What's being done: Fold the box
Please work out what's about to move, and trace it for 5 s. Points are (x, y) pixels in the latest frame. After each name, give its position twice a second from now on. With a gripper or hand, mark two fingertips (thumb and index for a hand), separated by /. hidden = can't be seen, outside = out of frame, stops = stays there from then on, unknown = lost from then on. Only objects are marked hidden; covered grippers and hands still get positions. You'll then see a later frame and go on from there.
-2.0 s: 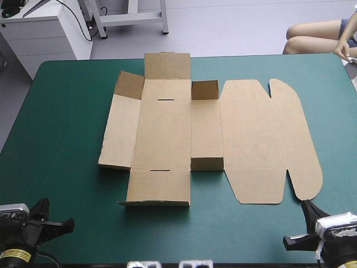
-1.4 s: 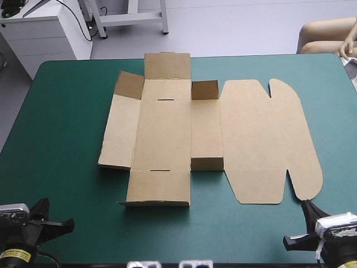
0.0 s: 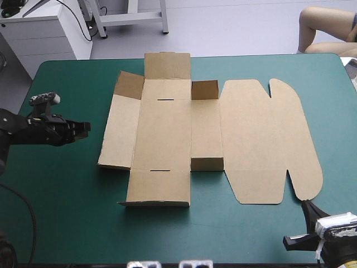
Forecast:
brown cardboard box: (209, 136) (209, 136) (209, 136) (207, 136) (201, 135) (196, 135) (188, 159) (186, 170) (196, 173) (203, 176) (202, 181)
left gripper: (86, 132)/(87, 135) (91, 136)/(85, 139) (108, 138)/(97, 145) (125, 140)/(111, 147) (120, 135)/(110, 138) (114, 130)/(110, 130) (121, 119)/(118, 117) (139, 108)/(136, 103) (164, 101)/(162, 97) (172, 105)/(172, 101) (168, 112)/(168, 107)
human hand on the left: outside outside (345, 32)/(339, 39) (351, 31)/(344, 40) (353, 42)/(347, 52) (354, 54)/(351, 64) (345, 57)/(345, 66) (341, 57)/(344, 67) (312, 52)/(303, 54) (315, 52)/(305, 54) (318, 52)/(308, 55)

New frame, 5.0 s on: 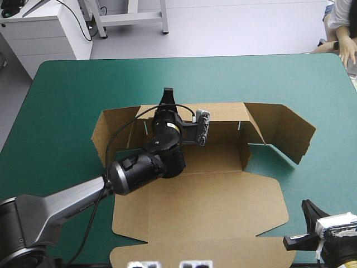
brown cardboard box: (202, 181) (203, 183) (203, 183) (203, 183) (203, 183) (199, 185) (197, 186) stops
left gripper: (168, 111)/(168, 106) (170, 118)/(170, 114) stops
right gripper: (303, 202)/(308, 200) (304, 200)/(308, 199) (300, 153)/(303, 151) (290, 101)/(292, 98) (272, 102)/(273, 99) (271, 122)/(271, 119) (264, 137)/(264, 133) (254, 149)/(255, 145) (244, 161)/(246, 157) (237, 162)/(238, 158) (230, 162)/(232, 159)
human hand on the left: (317, 52)/(308, 55) (322, 52)/(313, 55) (325, 53)/(316, 54) (327, 53)/(319, 54) (331, 53)/(323, 56) (338, 54)/(342, 60) (338, 54)/(340, 59) (336, 54)/(333, 57) (334, 54)/(325, 54) (331, 54)/(322, 54) (329, 54)/(320, 53)
human hand on the right: (340, 57)/(345, 67) (339, 56)/(345, 66) outside outside outside outside outside outside (345, 58)/(349, 66) (345, 52)/(349, 59) (346, 46)/(350, 51)

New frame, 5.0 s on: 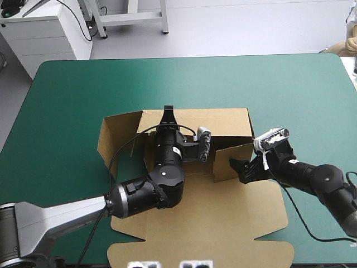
brown cardboard box: (196, 186) (199, 187) (202, 188) (200, 184) (198, 179) (196, 176) (197, 176) (197, 177) (201, 179) (206, 181) (200, 189)
left gripper: (168, 120)/(168, 116) (169, 122)/(169, 117) (170, 124)/(170, 119) (171, 131)/(171, 124) (172, 140)/(170, 129) (151, 140)/(150, 128) (94, 123)/(96, 115) (63, 115)/(65, 111) (61, 115)/(61, 111) (62, 113)/(61, 109) (63, 110)/(61, 106)
right gripper: (230, 162)/(231, 159) (236, 155)/(244, 151) (243, 148)/(256, 142) (241, 141)/(253, 136) (237, 133)/(248, 130) (234, 128)/(244, 126) (235, 128)/(244, 126) (235, 128)/(244, 126) (240, 125)/(249, 124) (252, 127)/(261, 126) (253, 150)/(262, 148)
human hand on the left: (329, 54)/(320, 53) (331, 54)/(322, 53) (333, 54)/(325, 53) (332, 54)/(324, 53) (330, 54)/(321, 53) (329, 54)/(320, 53) (329, 54)/(320, 53) (329, 53)/(320, 53) (328, 45)/(320, 48) (326, 40)/(320, 45) (327, 41)/(321, 47)
human hand on the right: (346, 46)/(350, 51) (347, 48)/(351, 54) (349, 51)/(352, 56) (348, 52)/(351, 58) (346, 53)/(350, 59) (345, 53)/(350, 61) (345, 53)/(351, 61) (345, 50)/(344, 57) outside outside outside

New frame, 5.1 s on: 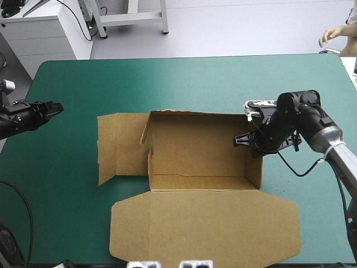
brown cardboard box: (199, 191) (206, 190) (212, 185) (212, 185) (212, 185) (212, 180) (213, 170) (214, 161) (212, 158) stops
left gripper: (63, 109)/(61, 106) (64, 110)/(62, 106) (64, 111)/(62, 107) (65, 112)/(63, 108) (65, 112)/(64, 109) (69, 116)/(67, 113) (74, 124)/(73, 120) (89, 127)/(88, 124) (123, 124)/(122, 121) (139, 122)/(139, 119) (143, 118)/(143, 114)
right gripper: (253, 156)/(262, 154) (246, 144)/(253, 142) (242, 135)/(249, 133) (240, 141)/(252, 139) (238, 148)/(255, 145) (242, 145)/(260, 141) (253, 130)/(267, 128) (257, 119)/(268, 117) (246, 114)/(255, 112) (243, 112)/(252, 110) (244, 113)/(252, 111)
human hand on the left: (327, 41)/(321, 47) (325, 42)/(319, 47) (321, 41)/(314, 46) (327, 42)/(320, 46) (333, 43)/(327, 46) (340, 44)/(335, 47) (348, 45)/(344, 48) (353, 46)/(350, 49) outside (340, 45)/(345, 50) (346, 36)/(350, 43)

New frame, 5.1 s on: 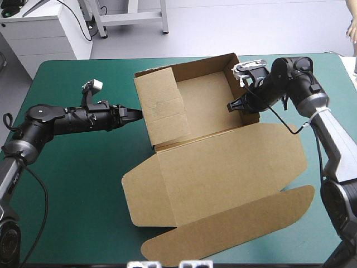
brown cardboard box: (214, 156) (215, 159) (219, 162) (219, 159) (215, 155) (208, 152) (202, 155) (202, 153) (202, 151) (201, 152) (202, 166)
left gripper: (143, 117)/(143, 113) (141, 105)/(146, 97) (140, 113)/(145, 104) (141, 117)/(148, 113) (140, 118)/(147, 115) (137, 118)/(145, 114) (135, 121)/(145, 116) (127, 123)/(137, 121) (129, 119)/(137, 118) (134, 115)/(141, 114) (141, 122)/(147, 122)
right gripper: (244, 113)/(253, 111) (245, 116)/(254, 113) (246, 117)/(255, 114) (246, 112)/(255, 109) (240, 106)/(249, 104) (233, 103)/(241, 101) (226, 105)/(235, 102) (228, 104)/(236, 101) (231, 104)/(239, 102) (234, 108)/(241, 106) (237, 125)/(244, 123)
human hand on the left: (348, 35)/(351, 41) (344, 12)/(347, 18) (322, 41)/(315, 50) (324, 49)/(316, 51) (327, 52)/(318, 51) (328, 53)/(320, 52) (329, 53)/(321, 52) (329, 53)/(321, 52) (331, 53)/(322, 52) stops

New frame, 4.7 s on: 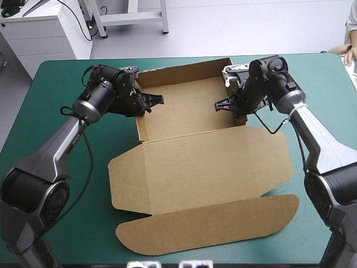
brown cardboard box: (200, 159) (204, 172) (203, 172) (202, 172) (202, 173) (202, 172) stops
left gripper: (137, 114)/(143, 114) (143, 127)/(149, 127) (144, 128)/(150, 128) (144, 128)/(150, 128) (144, 128)/(151, 128) (143, 129)/(151, 129) (137, 131)/(153, 132) (131, 112)/(152, 112) (112, 84)/(131, 83) (83, 115)/(100, 115) (65, 161)/(83, 161)
right gripper: (235, 116)/(243, 114) (238, 131)/(245, 129) (238, 132)/(245, 130) (239, 133)/(245, 131) (239, 134)/(245, 132) (238, 133)/(247, 131) (233, 129)/(254, 129) (229, 114)/(256, 113) (231, 102)/(256, 99) (232, 109)/(257, 106) (231, 119)/(258, 116)
human hand on the left: (332, 54)/(324, 52) (332, 54)/(324, 52) (330, 53)/(321, 52) (328, 53)/(319, 52) (326, 53)/(317, 52) (324, 53)/(315, 52) (329, 53)/(321, 52) (331, 53)/(322, 52) (330, 53)/(322, 50) stops

